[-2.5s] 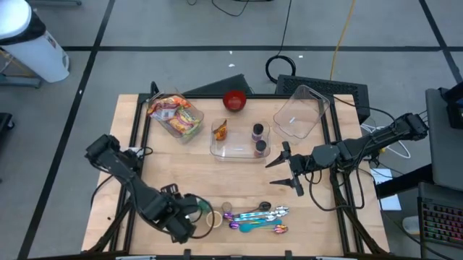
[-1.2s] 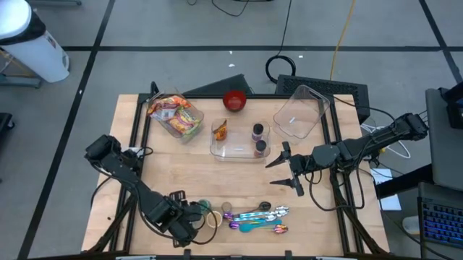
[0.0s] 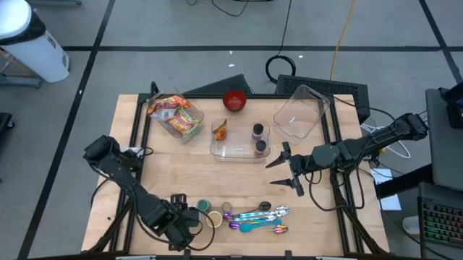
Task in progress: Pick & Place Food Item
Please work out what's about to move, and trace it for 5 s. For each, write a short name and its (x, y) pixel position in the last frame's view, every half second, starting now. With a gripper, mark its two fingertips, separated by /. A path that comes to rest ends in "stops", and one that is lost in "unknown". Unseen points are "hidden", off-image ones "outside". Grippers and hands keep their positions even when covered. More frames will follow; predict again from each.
white-labeled spice bottle: (194, 225) (194, 225) (194, 225) (194, 225) (196, 225) (212, 173) (224, 140) (226, 137) (226, 138) (226, 141) (228, 144)
robot's left gripper: (186, 214)/(186, 229) (185, 215)/(184, 230) (184, 217)/(184, 230) (183, 222)/(182, 233) (192, 217)/(191, 230) (209, 166)/(211, 178) (215, 129)/(219, 139) (218, 135)/(221, 144) (215, 138)/(218, 146) stops

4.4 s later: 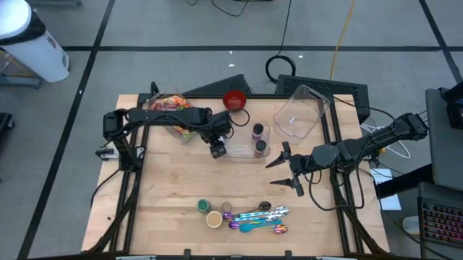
white-labeled spice bottle: (226, 140) (227, 143) (229, 146) stops
small brown spice jar: (226, 207) (226, 207) (226, 207) (226, 207) (226, 207) (226, 207) (226, 207) (226, 207) (226, 207) (230, 196) (237, 185)
robot's left gripper: (215, 140)/(218, 147) (215, 138)/(218, 147) (218, 135)/(222, 145) (219, 129)/(222, 140) (219, 143)/(221, 158) (205, 144)/(206, 159) (200, 143)/(202, 156) (201, 143)/(202, 156) (204, 144)/(206, 157) (206, 144)/(208, 157) (210, 146)/(212, 158)
robot's right gripper: (269, 182)/(266, 168) (269, 182)/(266, 168) (269, 182)/(266, 168) (269, 183)/(266, 168) (270, 185)/(266, 170) (250, 196)/(247, 182) (232, 212)/(228, 197) (229, 216)/(224, 203) (226, 211)/(223, 200) (228, 206)/(226, 198) (242, 186)/(241, 177)

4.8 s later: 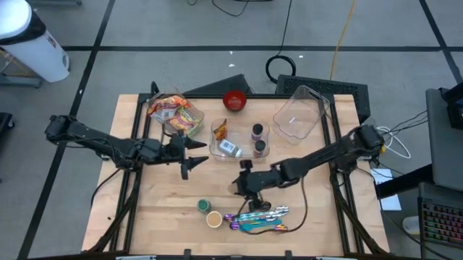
small brown spice jar: (234, 188) (241, 179) (248, 169) (248, 165) (248, 164) (247, 164) (245, 165) (243, 165) (243, 164) (244, 162) (245, 159)
robot's left gripper: (207, 145)/(209, 157) (221, 152)/(223, 164) (239, 158)/(241, 172) (239, 157)/(241, 170) (241, 159)/(243, 172) (245, 156)/(246, 170) (245, 159)/(246, 173) (245, 159)/(246, 172) (246, 160)/(246, 170) (247, 158)/(248, 168) (250, 153)/(251, 162)
robot's right gripper: (234, 193)/(233, 184) (250, 178)/(250, 170) (252, 173)/(252, 164) (250, 167)/(251, 159) (250, 167)/(251, 159) (248, 169)/(249, 160) (245, 170)/(245, 161) (244, 170)/(245, 161) (244, 170)/(245, 160) (252, 164)/(254, 146) (249, 155)/(249, 139)

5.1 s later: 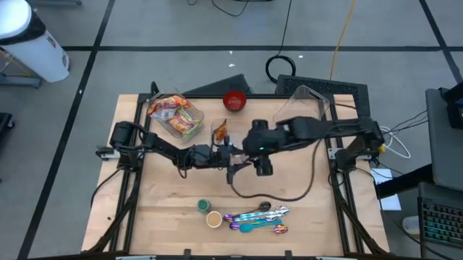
robot's left gripper: (250, 154)/(251, 163) (249, 156)/(250, 166) (250, 156)/(251, 166) (250, 157)/(251, 166) (250, 157)/(251, 167) (248, 151)/(249, 166) (232, 145)/(233, 160) stops
robot's right gripper: (249, 159)/(248, 143) (250, 164)/(248, 149) (250, 169)/(249, 155) (249, 168)/(247, 155) (248, 164)/(247, 156) (254, 155)/(254, 146) (252, 135)/(253, 127) (247, 142)/(248, 134) (251, 150)/(251, 143) (252, 154)/(252, 146) (252, 154)/(252, 145)

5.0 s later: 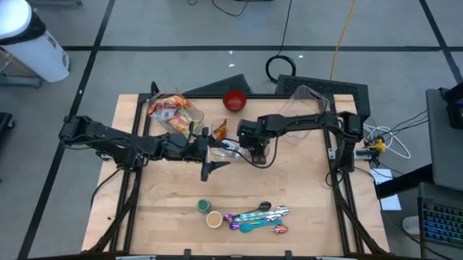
green-lidded spice bottle: (204, 207) (204, 207) (204, 207) (204, 207) (204, 207) (204, 207) hidden (209, 200) (219, 177) hidden hidden
robot's left gripper: (230, 146)/(230, 162) (229, 148)/(229, 164) (222, 175)/(216, 191) (212, 185)/(209, 201) (206, 196)/(204, 212) (206, 196)/(204, 212) (206, 197)/(204, 211) (206, 191)/(205, 202) (217, 170)/(217, 180) (222, 159)/(222, 169) (233, 130)/(234, 141)
robot's right gripper: (252, 154)/(252, 145) (251, 151)/(251, 140) (273, 188)/(267, 176) stops

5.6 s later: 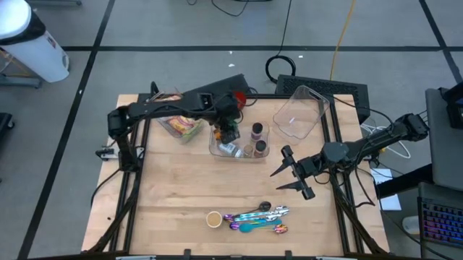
robot's left gripper: (230, 122)/(233, 130) (231, 122)/(235, 130) (228, 123)/(231, 131) (227, 122)/(231, 131) (227, 117)/(231, 127) (223, 137)/(226, 148) (221, 200)/(215, 214) (232, 234)/(225, 250) (231, 234)/(223, 253) (219, 212)/(212, 229) (219, 211)/(212, 229)

